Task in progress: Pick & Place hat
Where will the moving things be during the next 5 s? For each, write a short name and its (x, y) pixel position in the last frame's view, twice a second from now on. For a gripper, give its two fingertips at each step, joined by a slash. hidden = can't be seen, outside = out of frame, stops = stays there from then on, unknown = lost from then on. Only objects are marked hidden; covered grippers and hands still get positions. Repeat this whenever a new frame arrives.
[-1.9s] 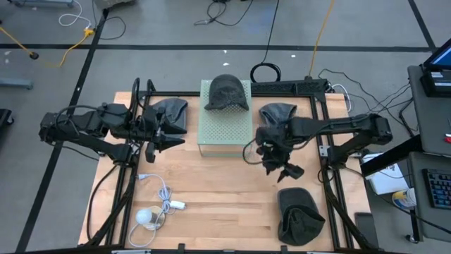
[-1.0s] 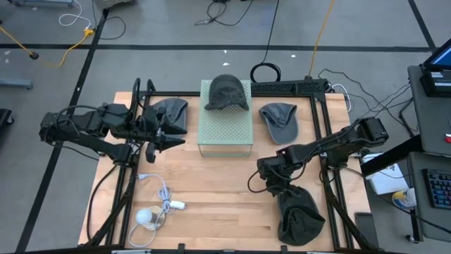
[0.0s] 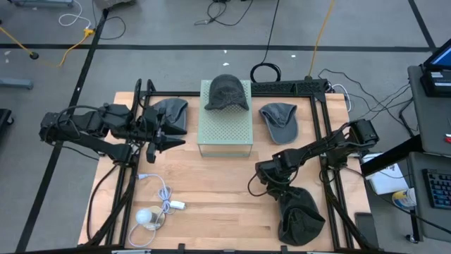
dark green baseball cap: (300, 217) (299, 217) (297, 219) (291, 219) (280, 212) (263, 195) (242, 177) (228, 165) (226, 144) (222, 136) (224, 132)
robot's left gripper: (188, 134)/(186, 142) (188, 133)/(186, 142) (188, 134)/(186, 142) (188, 132)/(186, 141) (188, 129)/(187, 137) (188, 126)/(187, 135) (188, 126)/(188, 134) (188, 125)/(188, 133) (189, 122)/(189, 130) (191, 112)/(191, 121) (202, 116)/(201, 125)
robot's right gripper: (285, 205)/(276, 201) (287, 203)/(282, 200) (285, 200)/(284, 199) (286, 201)/(286, 201) (283, 194)/(282, 193) (276, 178)/(276, 178) (262, 163)/(262, 163) (253, 154)/(253, 153) (255, 134)/(255, 134) (255, 125)/(255, 125) (257, 119)/(257, 119)

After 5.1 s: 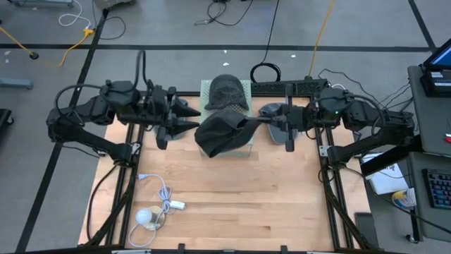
dark green baseball cap: (225, 132) (227, 131) (225, 126) (226, 121) (227, 116) (223, 117) (220, 118) (212, 110) (203, 102) (195, 95) (187, 82)
robot's left gripper: (201, 114)/(200, 124) (198, 117)/(197, 126) (206, 109)/(207, 120) (208, 97)/(211, 109) (204, 100)/(206, 111) (203, 90)/(207, 101) (206, 86)/(211, 97) (206, 90)/(207, 93) (199, 78)/(199, 79) (183, 71)/(184, 72) (164, 68)/(165, 68)
robot's right gripper: (258, 120)/(258, 120) (260, 119)/(260, 119) (260, 117)/(260, 117) (259, 117)/(259, 117) (261, 109)/(261, 109) (261, 116)/(261, 115) (254, 114)/(254, 114) (260, 103)/(260, 103) (259, 111)/(260, 104) (259, 127)/(260, 116) (260, 131)/(261, 120)

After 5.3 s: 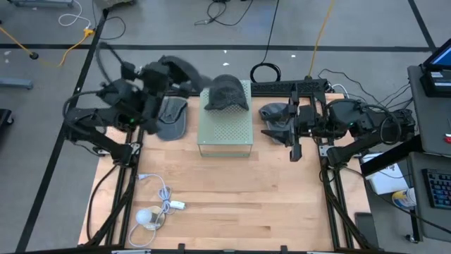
dark green baseball cap: (182, 74) (206, 69) (208, 60) (216, 66) (224, 73) (225, 80) (226, 87) (228, 93) stops
robot's left gripper: (166, 55)/(167, 56) (207, 47)/(208, 48) (209, 37)/(210, 38) (217, 45)/(218, 45) (221, 55)/(221, 55) (223, 65)/(224, 66) (225, 77)/(226, 77) (228, 90)/(229, 90) (229, 97)/(230, 98) (228, 97)/(233, 102) (229, 99)/(236, 108)
robot's right gripper: (261, 130)/(262, 119) (277, 132)/(274, 119) (290, 131)/(286, 118) (294, 142)/(287, 129) (288, 147)/(283, 135) stops

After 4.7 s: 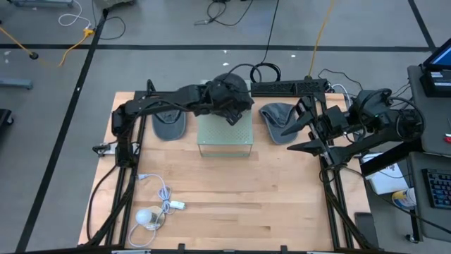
robot's left gripper: (227, 98)/(233, 105) (227, 98)/(233, 107) (222, 110)/(224, 120) (206, 116)/(207, 128) (182, 119)/(186, 129) (152, 115)/(160, 119) (135, 120)/(144, 118) (136, 121)/(146, 118) (132, 117)/(143, 114) (130, 115)/(141, 113) (130, 120)/(140, 118)
robot's right gripper: (288, 148)/(282, 136) (287, 148)/(281, 136) (283, 151)/(278, 139) (275, 149)/(271, 137) (272, 146)/(268, 134) (271, 144)/(268, 132) (268, 132)/(268, 120) (266, 122)/(267, 110) (266, 122)/(267, 111) stops

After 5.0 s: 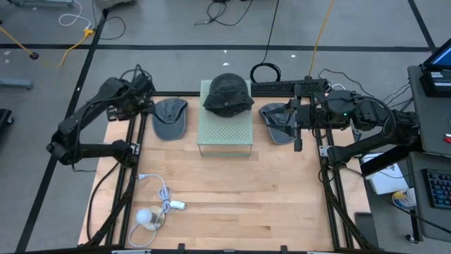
blue-grey baseball cap: (168, 119) (168, 119) (168, 119) (168, 119) (168, 119) (168, 119) (167, 119) (166, 120) (167, 118) (168, 115) (171, 106)
robot's left gripper: (130, 120)/(140, 118) (143, 124)/(153, 122) (147, 118)/(156, 115) (152, 119)/(161, 117) (153, 118)/(162, 116) (155, 118)/(163, 116) (153, 118)/(162, 115) (153, 129)/(162, 126) (160, 132)/(164, 131) (160, 128)/(160, 128) (155, 109)/(155, 109)

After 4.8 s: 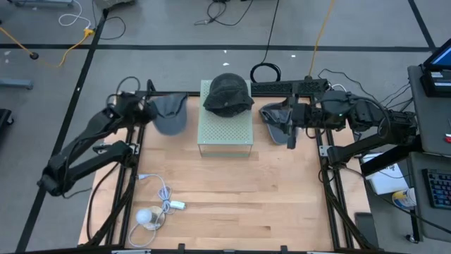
blue-grey baseball cap: (168, 113) (175, 97) (181, 80) (180, 84) (173, 97) (163, 124) (186, 129) (188, 134) (197, 133) (220, 113) (253, 67)
robot's left gripper: (156, 117)/(156, 117) (156, 96)/(156, 96) (169, 88)/(169, 88) (177, 81)/(177, 81) (168, 93)/(168, 93) (159, 105)/(159, 105) (189, 111)/(189, 112) (192, 118)/(192, 118) (194, 121)/(190, 125) (200, 104)/(191, 112) (205, 80)/(197, 83)
robot's right gripper: (262, 121)/(264, 109) (260, 120)/(261, 109) (253, 123)/(255, 113) (236, 133)/(238, 127) (212, 139)/(213, 135) (204, 144)/(198, 137) (218, 144)/(204, 140) (219, 152)/(208, 151) (222, 162)/(221, 162) (258, 145)/(257, 145) (267, 102)/(267, 102)

